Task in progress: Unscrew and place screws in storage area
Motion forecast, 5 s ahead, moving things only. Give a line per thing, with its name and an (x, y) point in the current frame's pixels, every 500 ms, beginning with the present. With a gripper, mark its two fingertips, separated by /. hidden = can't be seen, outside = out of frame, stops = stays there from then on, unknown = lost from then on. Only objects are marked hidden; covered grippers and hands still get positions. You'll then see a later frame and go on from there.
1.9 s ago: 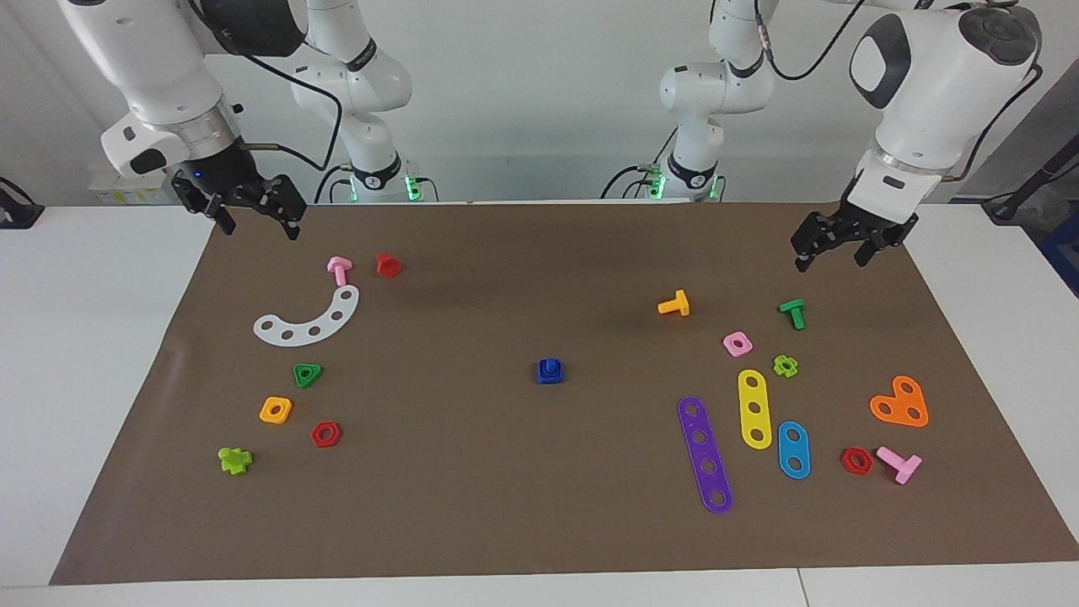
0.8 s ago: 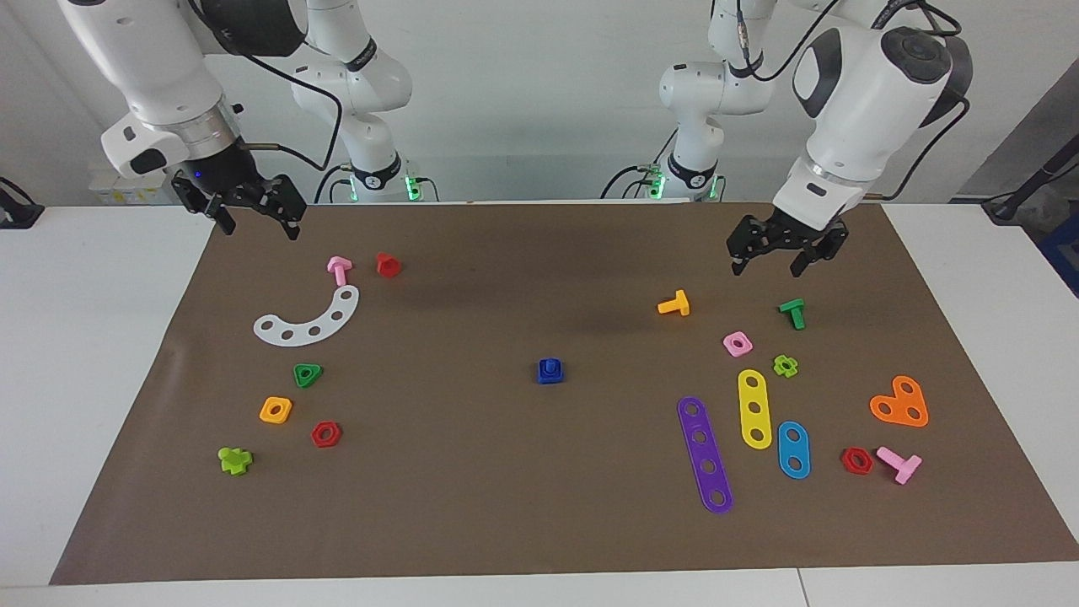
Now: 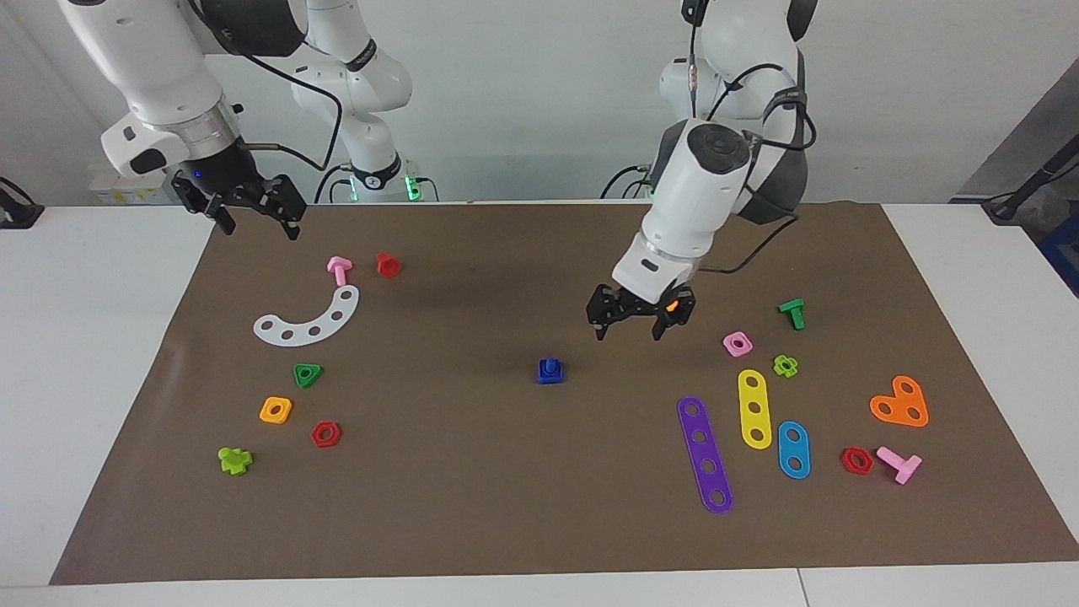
blue square nut: (550, 368) (550, 368) (550, 368) (550, 368) (550, 368) (550, 368) (551, 367) (551, 366) (555, 360) (614, 385) (683, 384)
robot's left gripper: (602, 337)/(653, 337) (545, 371)/(593, 370) (534, 374)/(581, 374) (529, 371)/(571, 372) (533, 371)/(569, 372) (536, 371)/(566, 372) (538, 371)/(564, 372) (539, 372)/(562, 372) (542, 364)/(566, 364) (595, 382)/(618, 378) (688, 387)/(711, 385)

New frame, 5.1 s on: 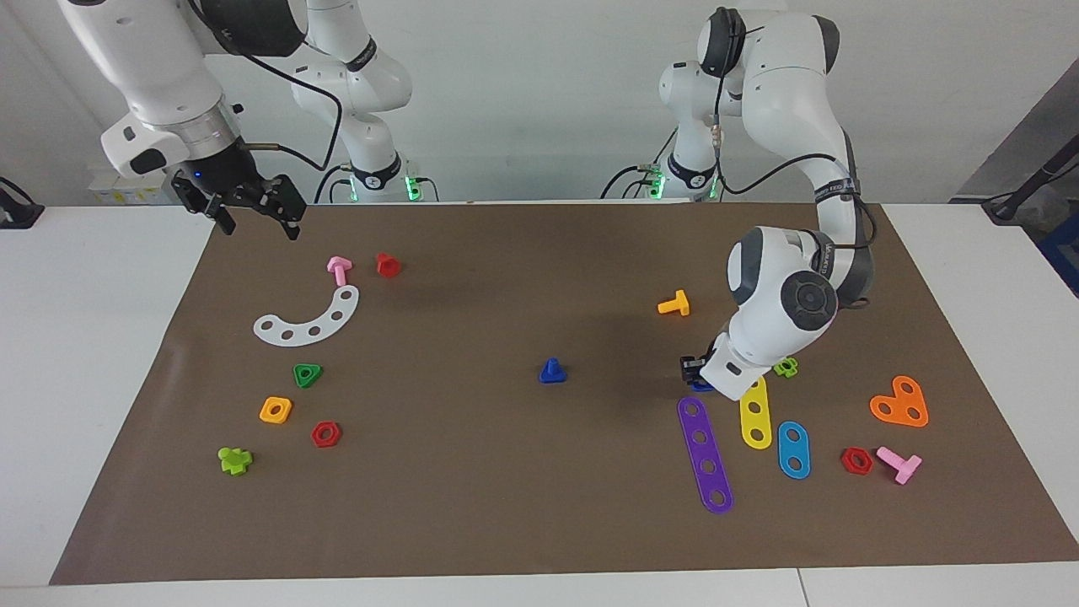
blue triangular screw: (551, 371) (551, 371) (551, 371) (551, 371) (551, 371) (551, 371) (551, 371) (548, 373) (502, 380) (413, 384) (358, 380)
robot's left gripper: (691, 380)/(713, 379) (674, 375)/(707, 374) (701, 369)/(748, 367) (793, 330)/(843, 325) (808, 282)/(865, 278) stops
robot's right gripper: (232, 230)/(292, 235) (236, 234)/(297, 239) (357, 268)/(414, 268) (501, 336)/(551, 335) (538, 367)/(577, 366) (537, 375)/(569, 373) (541, 377)/(562, 376) (546, 377)/(557, 376) (515, 386)/(525, 386) (374, 391)/(385, 392) (342, 385)/(352, 386)

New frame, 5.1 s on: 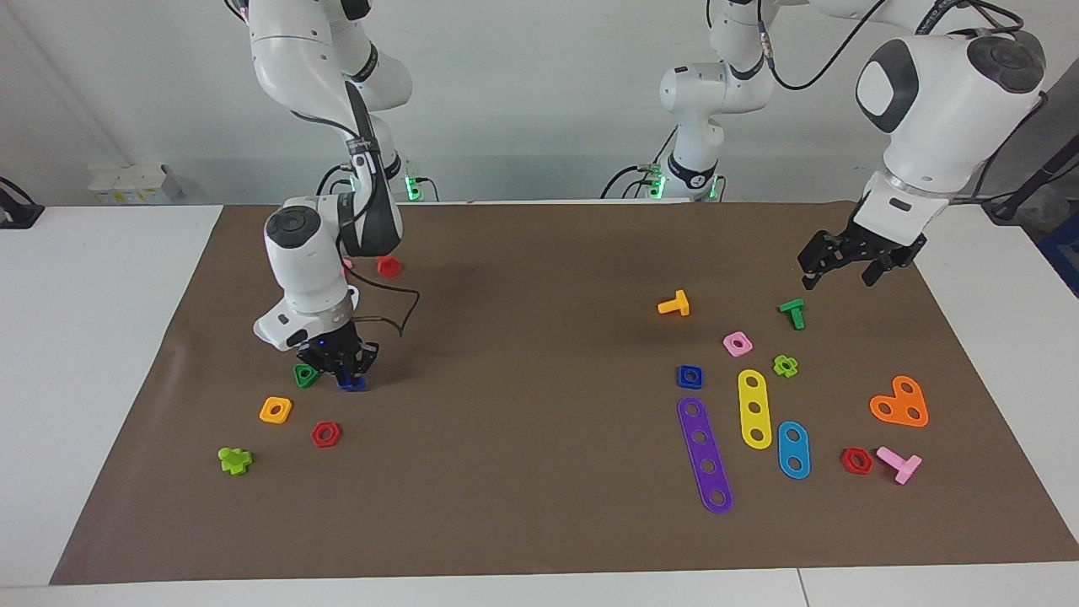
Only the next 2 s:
robot's right gripper: (343, 383)/(353, 383) (336, 374)/(357, 375) (284, 348)/(340, 351) (222, 247)/(281, 254) (212, 215)/(271, 223)

